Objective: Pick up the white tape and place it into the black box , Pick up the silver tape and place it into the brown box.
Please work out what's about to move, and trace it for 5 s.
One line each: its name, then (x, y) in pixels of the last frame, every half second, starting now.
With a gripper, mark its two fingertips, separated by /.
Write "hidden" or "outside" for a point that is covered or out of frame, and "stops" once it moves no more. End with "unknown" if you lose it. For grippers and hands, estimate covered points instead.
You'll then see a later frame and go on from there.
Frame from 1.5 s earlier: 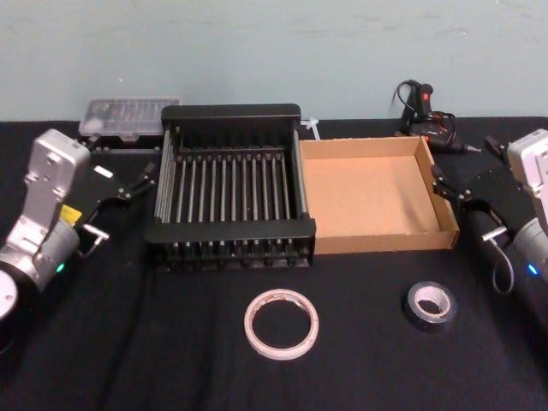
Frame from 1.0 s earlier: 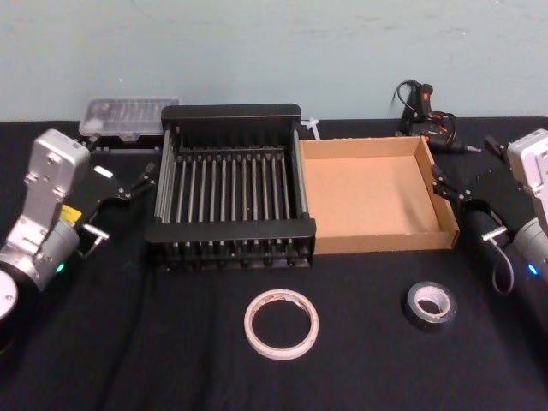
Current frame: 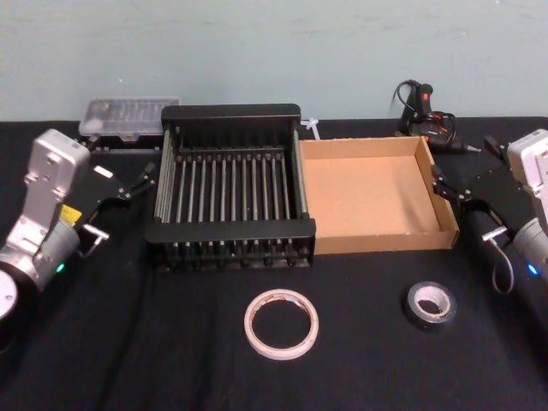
robot's right gripper: (435, 165)/(485, 141) (441, 170)/(493, 147) (445, 202)/(497, 178) (440, 246)/(490, 224) (443, 278)/(490, 258) (436, 294)/(481, 274) (429, 293)/(473, 272) (430, 293)/(474, 272) (430, 293)/(474, 272) (435, 289)/(468, 275) (448, 285)/(459, 280)

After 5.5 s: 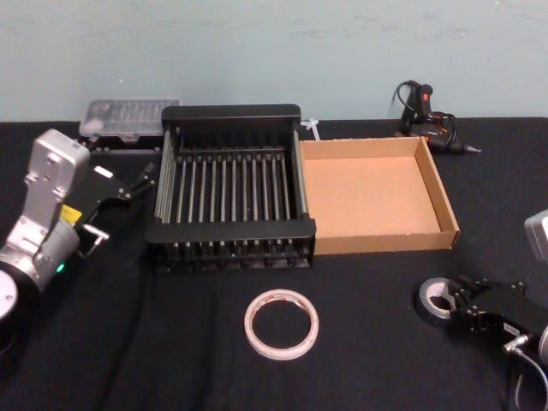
silver tape roll: (440, 302) (439, 289) (439, 265) (433, 250) (424, 218) (411, 193) (391, 172) (378, 164) (378, 164) (380, 176) (382, 186)
robot's right gripper: (451, 285)/(457, 282) (452, 270)/(458, 268) (454, 249)/(460, 246) (449, 237)/(455, 234) (441, 201)/(448, 199) (428, 177)/(434, 175) (410, 157)/(416, 155) (396, 149)/(402, 146) (395, 149)/(402, 146) (384, 151)/(410, 141) (376, 154)/(419, 139)

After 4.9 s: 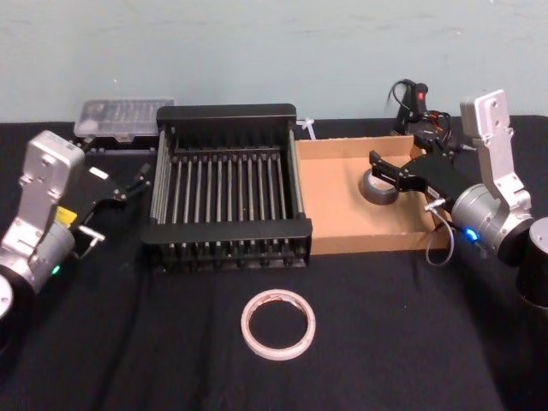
robot's right gripper: (377, 154)/(418, 139) (381, 159)/(425, 143) (383, 173)/(427, 154) (384, 195)/(429, 173) (376, 230)/(417, 202) (350, 259)/(388, 223) (323, 284)/(358, 243) (304, 295)/(338, 255) (289, 307)/(322, 266) (281, 309)/(313, 269) (280, 309)/(311, 270)

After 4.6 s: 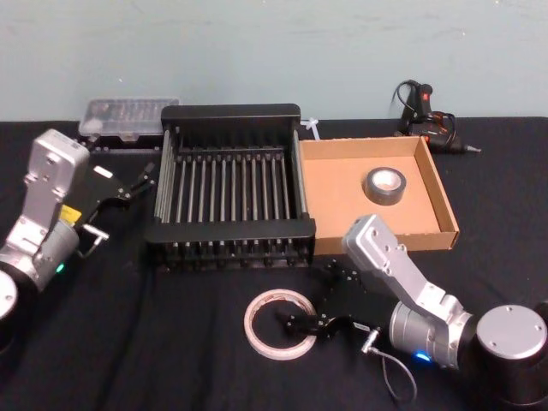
white tape roll: (281, 325) (281, 325) (281, 325) (281, 324) (281, 323) (281, 321) (278, 315) (276, 305) (281, 276) (291, 245) (307, 212)
robot's right gripper: (280, 310)/(312, 270) (280, 310)/(312, 270) (281, 311)/(313, 272) (282, 311)/(313, 272) (288, 302)/(306, 280) (297, 294)/(301, 289) (294, 289)/(297, 285) (288, 278)/(291, 273) (288, 254)/(292, 250) (310, 211)/(315, 207) (328, 188)/(333, 185)

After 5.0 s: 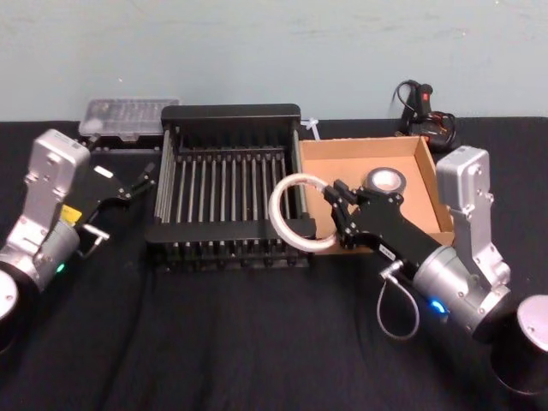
white tape roll: (307, 212) (289, 194) (272, 175) (263, 163) (259, 167) (259, 202) stops
robot's right gripper: (328, 188)/(333, 185) (310, 166)/(316, 163) (294, 154)/(299, 151) (284, 141)/(288, 138) (281, 138)/(286, 136) (273, 140)/(290, 131) (263, 146)/(300, 127) (265, 153)/(308, 130) (282, 158)/(329, 134) (320, 152)/(370, 134) (343, 159)/(394, 147)

